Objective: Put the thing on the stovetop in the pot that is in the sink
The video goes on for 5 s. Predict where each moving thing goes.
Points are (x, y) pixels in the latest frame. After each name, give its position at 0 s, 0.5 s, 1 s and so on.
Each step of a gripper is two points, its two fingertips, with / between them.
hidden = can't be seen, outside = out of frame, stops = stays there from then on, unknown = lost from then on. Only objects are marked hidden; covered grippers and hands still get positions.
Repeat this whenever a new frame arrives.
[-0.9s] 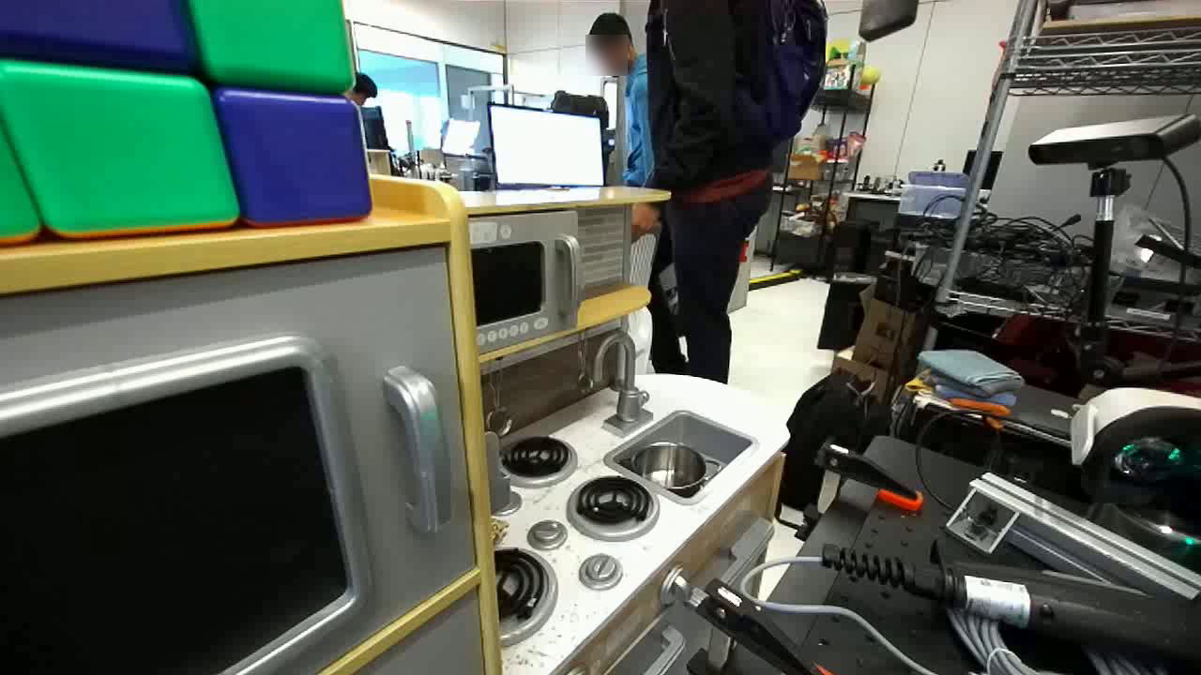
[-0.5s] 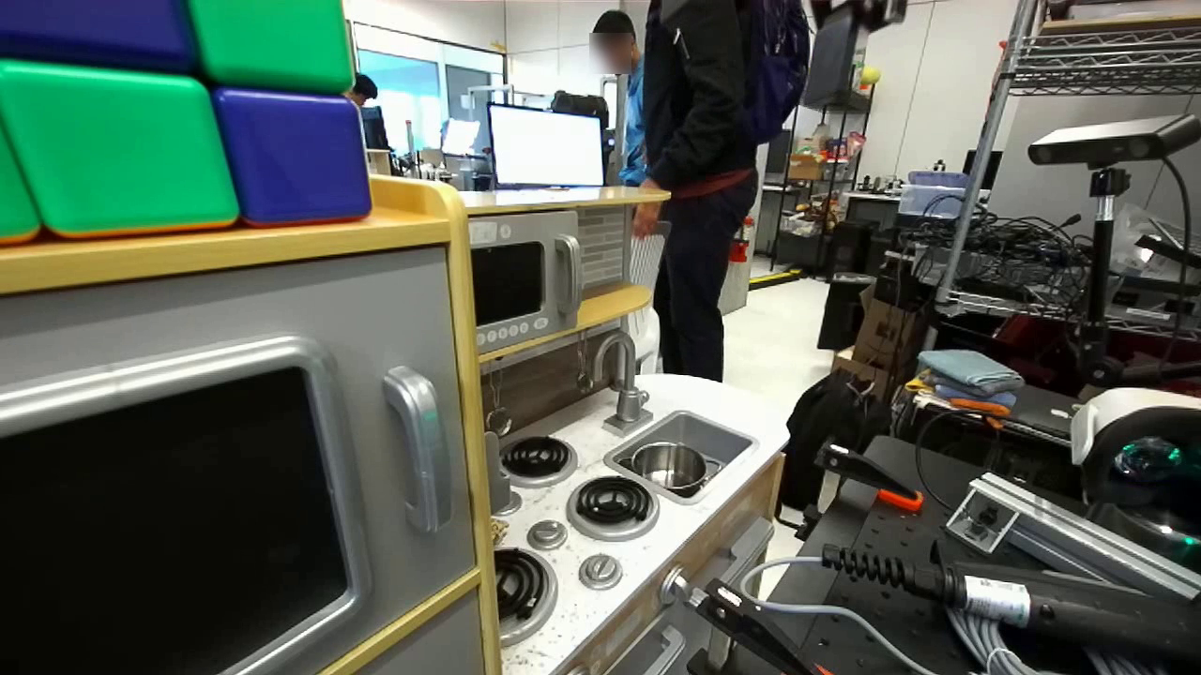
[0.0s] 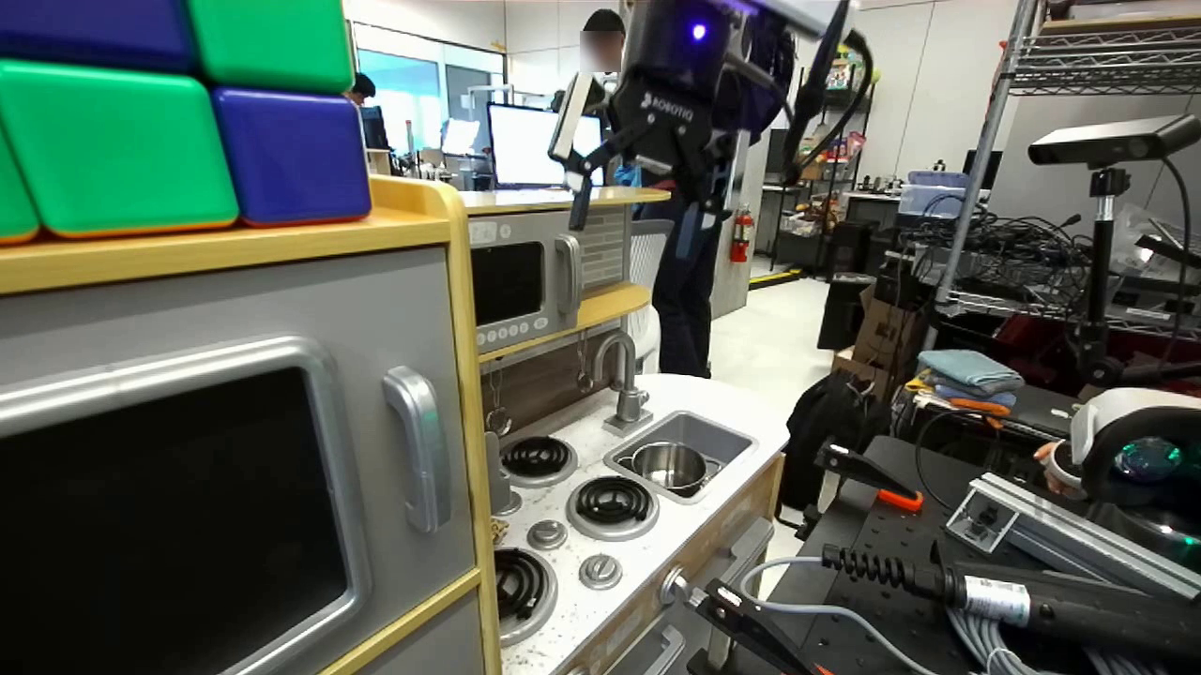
gripper: (683, 256)/(586, 233) (648, 294)/(569, 286) (656, 290)/(583, 293) (630, 364)/(562, 369) (599, 441)/(530, 444) (604, 447)/(536, 451) (582, 485)/(517, 489) (535, 503)/(470, 506) (508, 514)/(467, 515) (484, 522)/(479, 522) (506, 478)/(504, 477)

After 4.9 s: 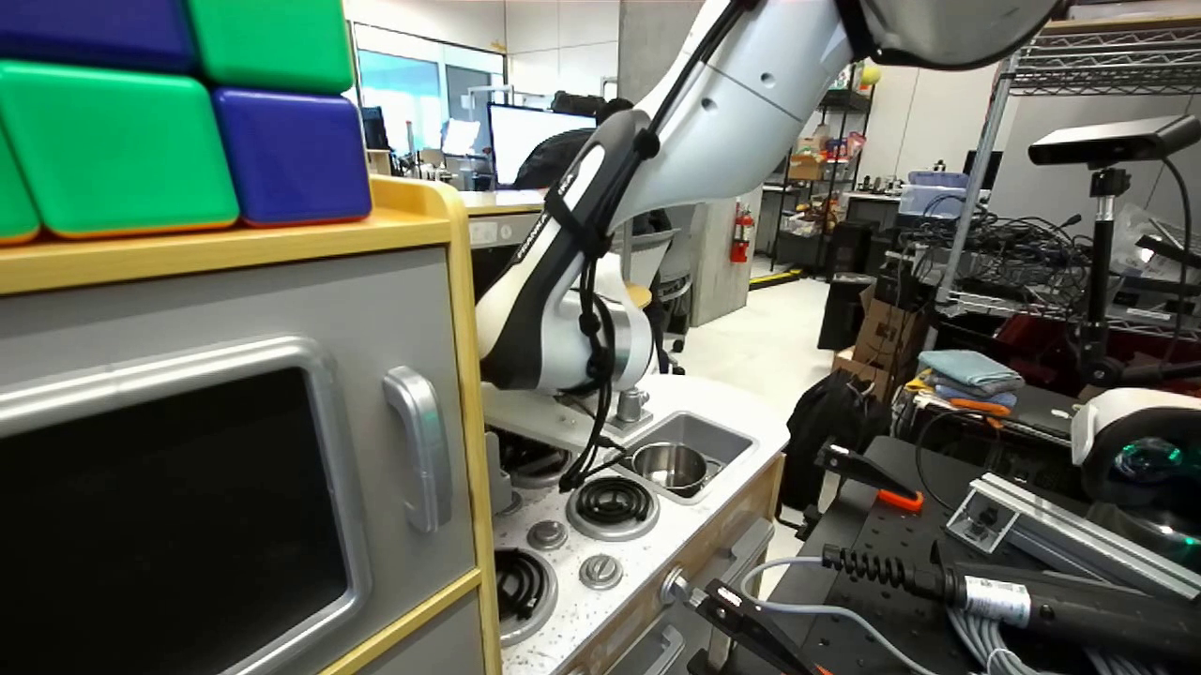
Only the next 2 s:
small brown toy animal: hidden hidden (629, 455) (659, 470) (677, 480)
gripper: (496, 488)/(494, 487) (592, 453)/(590, 452) (639, 435)/(637, 434) (646, 434)/(634, 426) (655, 414)/(618, 393)

